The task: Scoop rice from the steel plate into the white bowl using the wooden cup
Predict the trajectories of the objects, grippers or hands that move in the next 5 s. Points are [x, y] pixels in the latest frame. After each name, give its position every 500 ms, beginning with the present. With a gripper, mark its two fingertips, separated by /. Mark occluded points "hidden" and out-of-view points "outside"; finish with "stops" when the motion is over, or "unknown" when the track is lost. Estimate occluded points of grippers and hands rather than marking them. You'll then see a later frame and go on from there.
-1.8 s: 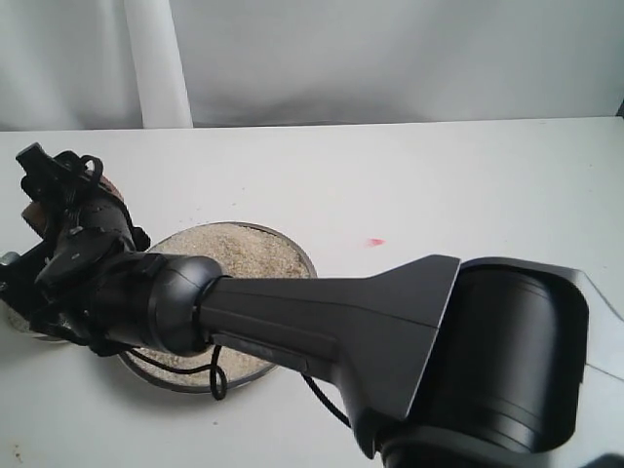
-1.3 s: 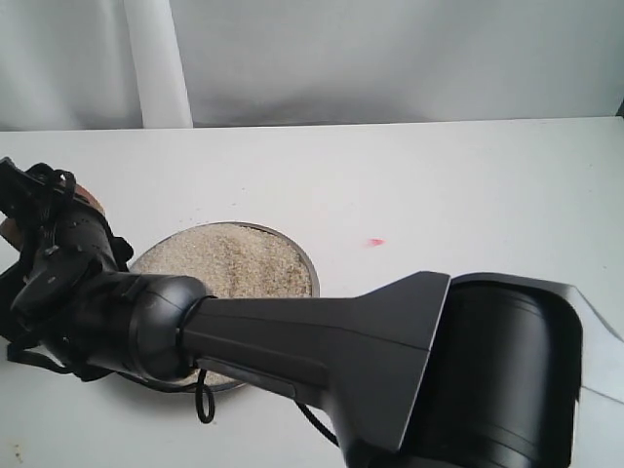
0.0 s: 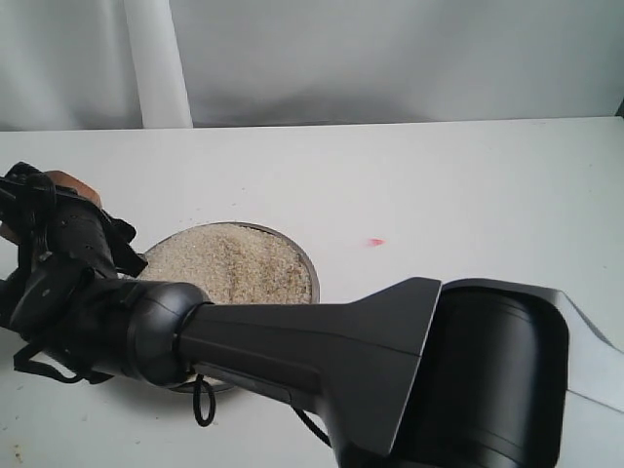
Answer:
wooden cup: [51, 210] [46, 201] [48, 193] hidden [215, 94] [266, 153] [269, 197] [254, 206] [239, 210] hidden hidden
robot's right gripper: [84, 206]/[16, 167] [75, 198]/[8, 157] [83, 199]/[14, 161] [56, 155]/[56, 74] [216, 133]/[220, 56] [288, 187]/[280, 119] [299, 214]/[275, 159] [278, 218]/[239, 176] [269, 222]/[224, 187] [250, 259]/[207, 221] [243, 279]/[205, 234]

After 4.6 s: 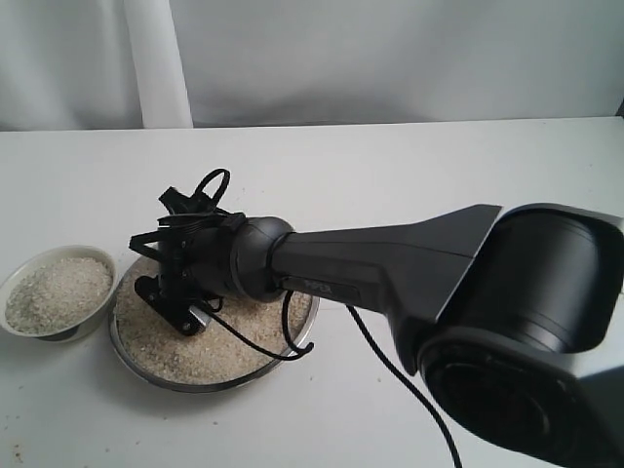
wooden cup: hidden hidden hidden hidden [172, 269] [143, 226] [114, 182] [111, 180] [111, 184] [102, 189] [83, 200]
robot's right gripper: [250, 261]/[207, 222] [237, 285]/[201, 239] [218, 308]/[185, 257] [201, 323]/[184, 266] [193, 328]/[187, 270] [170, 288]/[168, 228] [116, 229]/[128, 164] [88, 196]/[110, 129] [77, 220]/[87, 150] [94, 221]/[92, 153] [88, 217]/[74, 150]

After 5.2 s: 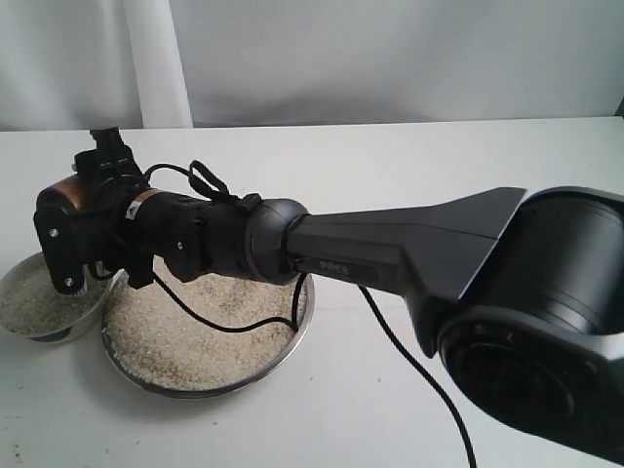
wooden cup: [77, 204] [52, 214] [58, 212] [36, 222] [32, 220] [32, 218] [41, 211] [40, 210] [36, 212] [30, 214] [24, 222]
robot's right gripper: [96, 226]/[79, 163] [84, 227]/[52, 167] [86, 221]/[56, 163] [69, 227]/[32, 173] [66, 221]/[24, 170] [66, 216]/[22, 167] [75, 207]/[30, 159] [76, 202]/[28, 156] [71, 202]/[16, 162] [51, 199]/outside [53, 210]/outside

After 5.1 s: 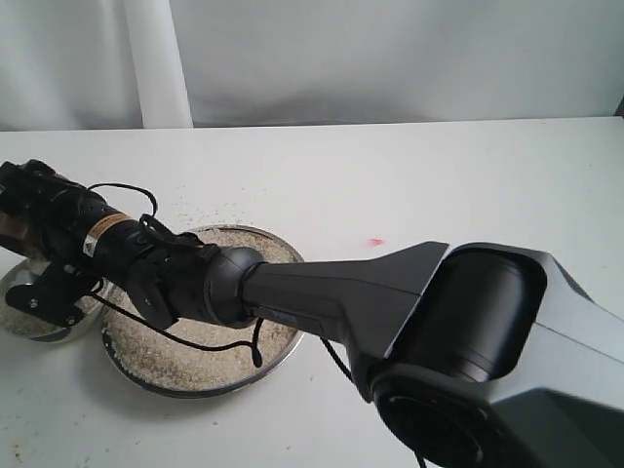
wooden cup: [23, 223] [23, 218] [21, 214] [36, 194] [51, 173] [96, 110] [153, 35] [399, 30] [469, 93] [461, 170] [442, 220]
robot's right gripper: [53, 207]/outside [49, 210]/outside [32, 196]/outside [34, 192]/outside [79, 171]/[51, 116] [25, 140]/[51, 66] [143, 89]/[191, 10] outside [423, 134]/[484, 77] [417, 200]/[459, 159] [408, 255]/[441, 228]

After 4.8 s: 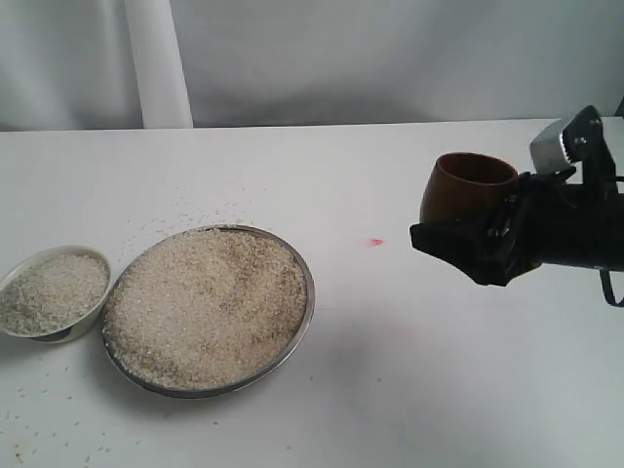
wooden cup: [468, 198] [404, 253] [404, 263] [405, 274] [406, 284] stops
robot's right gripper: [414, 232]/[449, 200] [374, 293]/[402, 254] [376, 317]/[401, 279] [373, 318]/[403, 278] [374, 334]/[405, 280] [393, 326]/[426, 268] [407, 205]/[462, 138] [504, 43]/[533, 20] outside outside outside

